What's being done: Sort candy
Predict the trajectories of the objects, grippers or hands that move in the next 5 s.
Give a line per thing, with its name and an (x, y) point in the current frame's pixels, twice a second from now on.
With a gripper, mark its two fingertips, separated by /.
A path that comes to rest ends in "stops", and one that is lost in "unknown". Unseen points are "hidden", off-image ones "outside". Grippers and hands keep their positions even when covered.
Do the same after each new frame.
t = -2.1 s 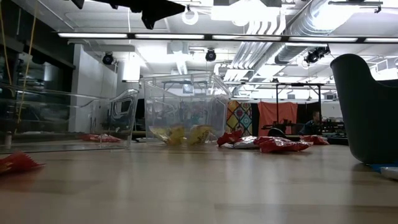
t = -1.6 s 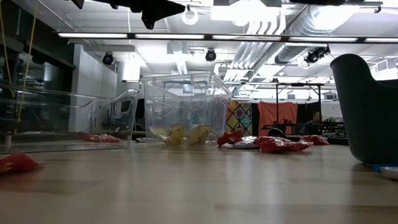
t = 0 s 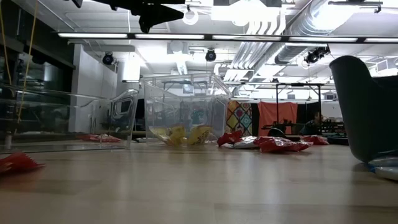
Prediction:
yellow candy packet: hidden hidden hidden (255, 42) (216, 21) (204, 37) (191, 87) (180, 130) (178, 134) stops
silver and blue snack bar: (386, 160) (369, 157) (369, 161) stops
robot's left gripper: (182, 14)/(183, 1) (182, 13)/(183, 1) (181, 17)/(182, 5) (165, 16)/(163, 3) (162, 8)/outside (164, 4)/outside (164, 3)/outside (164, 3)/outside (164, 8)/(164, 1) (162, 16)/(164, 15) (160, 24)/(163, 24)
robot's right gripper: outside outside outside (275, 47)/(275, 47) (220, 24)/(220, 24) (203, 38)/(203, 38) (194, 52)/(197, 55) (208, 60)/(213, 62) (240, 51)/(243, 50) (245, 59)/(248, 56) (281, 96)/(291, 92)

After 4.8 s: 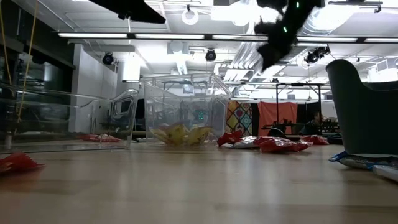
red candy packet: (314, 140) (314, 140) (314, 140) (314, 140) (314, 140) (300, 140) (283, 139) stops
robot's left gripper: (161, 21)/(164, 21) (162, 31)/(164, 29) (169, 49)/(171, 47) (174, 64)/(176, 64) (174, 64)/(176, 64) (174, 64)/(176, 64) (171, 68)/(173, 69) (171, 68)/(173, 69) (170, 69)/(172, 70) (169, 71)/(170, 72) (165, 76)/(165, 78)
robot's right gripper: (263, 74)/(271, 70) (296, 119)/(308, 114) (294, 126)/(308, 122) (298, 130)/(313, 128) (303, 129)/(317, 127) (289, 141)/(302, 141) (298, 131)/(311, 129) (310, 130)/(324, 127) (310, 140)/(324, 138) (307, 147)/(317, 144) (320, 137)/(332, 137)

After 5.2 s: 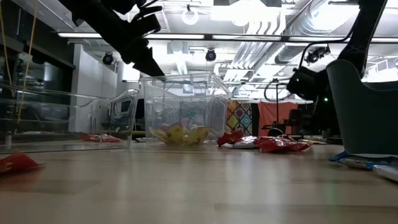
yellow candy packet: (314, 142) (314, 142) (314, 142) (313, 142) (311, 142) (305, 141) hidden hidden hidden hidden hidden
dark gray plastic bin: (368, 112) (368, 112) (366, 113) (365, 113) (365, 113) (365, 113) (355, 111) (347, 110) stops
silver and blue snack bar: (367, 161) (367, 161) (367, 161) (367, 161) (367, 161) (365, 162) (345, 165) (333, 167) stops
silver and blue snack bar: (384, 172) (384, 172) (384, 172) (384, 172) (384, 172) (380, 173) (362, 183) (351, 189) stops
red candy packet: (282, 139) (282, 139) (282, 139) (281, 139) (280, 139) (275, 139) (268, 139) (266, 139) stops
silver and blue snack bar: (314, 138) (314, 138) (314, 138) (314, 138) (314, 138) (308, 138) (302, 138) (300, 138) (300, 138) (300, 138) hidden
robot's left gripper: (164, 76)/(165, 78) (170, 70)/(171, 71) (169, 70)/(170, 72) (168, 72)/(169, 74) (165, 75)/(166, 77) stops
robot's right gripper: (311, 135)/(322, 136) (307, 131)/(315, 131) (296, 125)/(304, 125) (302, 131)/(308, 131) (295, 142)/(301, 141) (288, 145)/(294, 145) (282, 146)/(288, 146) (282, 126)/(287, 126) (283, 123)/(289, 121) (285, 143)/(290, 140) (287, 143)/(292, 139)

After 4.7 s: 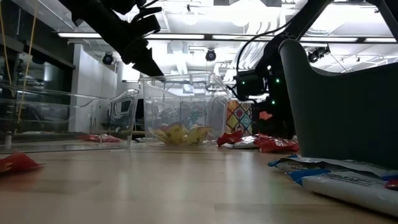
yellow candy packet: hidden hidden hidden hidden (285, 104) (252, 71) (211, 48) (187, 137) stops
robot's left gripper: (163, 77)/(164, 79) (163, 77)/(164, 79) (162, 78)/(163, 80) (160, 79)/(161, 81) (159, 73)/(162, 74) (163, 60)/(168, 61) (164, 1)/outside outside outside stops
robot's right gripper: (285, 143)/(291, 140) (289, 142)/(294, 139) (293, 138)/(293, 138) (297, 121)/(297, 121) (294, 85)/(294, 85) (246, 50)/(246, 50) (219, 30)/(219, 30) (214, 16)/(214, 16) (216, 25)/(217, 27) outside/(255, 21) (361, 32)/(353, 52)

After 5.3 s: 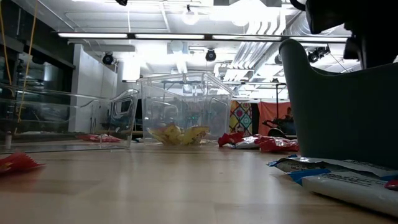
dark gray plastic bin: (346, 110) (356, 118) stops
silver and blue snack bar: hidden (305, 142) (305, 142) (305, 142) (305, 142) (305, 142) (305, 142) (305, 142) (302, 130) (263, 90) (196, 46)
robot's left gripper: outside outside (150, 2)/outside (131, 33)/(131, 33) (131, 33)/(132, 33) (131, 34)/(131, 33) (131, 33)/(132, 32) (131, 34)/(132, 32) (130, 36)/(130, 34) (130, 35)/(131, 34) (137, 28)/(135, 21)
robot's right gripper: (373, 85)/(372, 87) outside (359, 49)/(359, 49) (312, 52)/(312, 52) (312, 78)/(316, 71) (295, 112)/(305, 111) (294, 133)/(304, 132) (297, 144)/(307, 142) (305, 140)/(307, 139) (271, 90)/(271, 90) (190, 36)/(190, 37)

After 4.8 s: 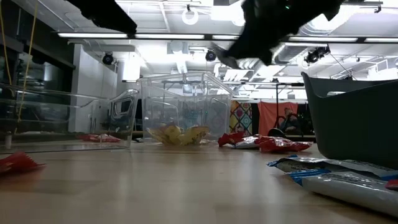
low clear plastic bin: (67, 121) (67, 121) (67, 121) (67, 121) (76, 119) stops
silver and blue snack bar: (225, 56) (152, 38) (96, 76) (75, 140) (97, 141) (103, 141) stops
silver and blue snack bar: (141, 140) (141, 140) (141, 140) (141, 140) (141, 140) (141, 140) (141, 140) (141, 140) (141, 140) (140, 130) (138, 106)
robot's left gripper: (135, 31)/(135, 27) (134, 1)/outside outside outside (118, 7)/outside (122, 29)/(129, 28) (131, 66)/(139, 63) (132, 113)/(141, 110) (136, 135)/(144, 132) (136, 139)/(144, 139) (128, 133)/(129, 133)
robot's right gripper: (223, 58)/(223, 59) (148, 42)/(148, 43) (89, 60)/(92, 62) (99, 86)/(111, 87) (134, 75)/(141, 75) (195, 49)/(202, 53) (221, 42)/(228, 48) (221, 42)/(227, 49) (222, 47)/(228, 53) (223, 48)/(228, 54) (224, 52)/(230, 58)

